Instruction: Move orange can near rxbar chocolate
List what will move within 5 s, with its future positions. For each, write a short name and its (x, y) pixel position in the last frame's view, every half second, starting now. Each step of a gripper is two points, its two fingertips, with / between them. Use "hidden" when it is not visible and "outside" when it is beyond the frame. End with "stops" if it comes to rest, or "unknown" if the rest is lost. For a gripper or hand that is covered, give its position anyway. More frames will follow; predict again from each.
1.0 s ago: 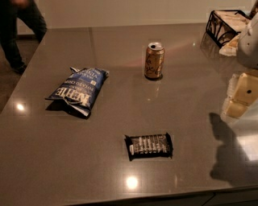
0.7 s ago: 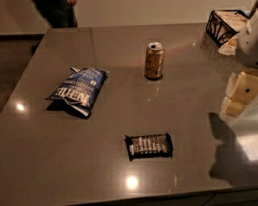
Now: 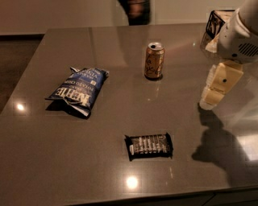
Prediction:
orange can: (154, 61) (154, 61) (154, 61) (154, 61) (154, 61) (154, 61) (155, 61) (155, 60) (158, 64) (155, 75) (152, 89)
robot gripper: (205, 107)/(207, 48) (177, 90)/(190, 42) (162, 76)/(180, 38) (153, 68)/(173, 36) (147, 64)/(168, 35) (147, 61)/(159, 44) (148, 60)/(157, 47) (150, 61)/(158, 47) (153, 65)/(160, 49) (152, 79)/(158, 56) (150, 95)/(154, 68)

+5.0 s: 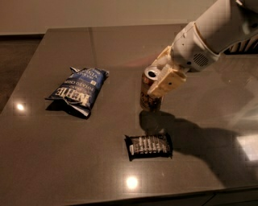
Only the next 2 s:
orange can: (152, 89) (151, 99) (150, 104) (150, 106) (150, 109)
robot gripper: (150, 95)/(154, 68) (150, 106)/(150, 77) (150, 111)/(148, 82) (150, 114)/(147, 84) (150, 117)/(146, 86)

